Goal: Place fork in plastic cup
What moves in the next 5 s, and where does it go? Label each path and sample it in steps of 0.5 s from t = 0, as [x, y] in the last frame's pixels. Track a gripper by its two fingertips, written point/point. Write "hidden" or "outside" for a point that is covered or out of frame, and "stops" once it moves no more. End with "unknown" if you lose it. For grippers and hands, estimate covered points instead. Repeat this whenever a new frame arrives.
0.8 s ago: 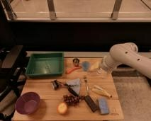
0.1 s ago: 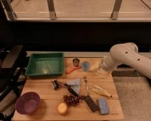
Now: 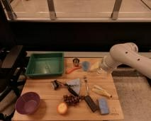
robot's right gripper: [93, 70]/[108, 74] [93, 70]/[108, 74] [93, 70]/[108, 74] [93, 70]/[108, 74] [89, 71]/[104, 73] [85, 74]/[100, 76] [84, 75]/[98, 76] [83, 75]/[97, 76] [82, 77]/[96, 78] [84, 79]/[97, 81] [83, 82]/[96, 83]

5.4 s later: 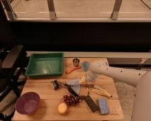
metal fork: [87, 86] [87, 85] [87, 85] [86, 84] [85, 83] [84, 80] [87, 75] [90, 71] [91, 66] [89, 64] [86, 63]
robot's right gripper: [81, 83]/[94, 85] [86, 84]/[91, 85] [88, 85]/[89, 85] [88, 85]/[89, 85] [87, 85]/[88, 85] [85, 80]/[86, 80] [90, 75]/[91, 75] [92, 71]/[93, 71] [92, 66]/[93, 67] [89, 65]/[89, 65] [83, 64]/[90, 66]

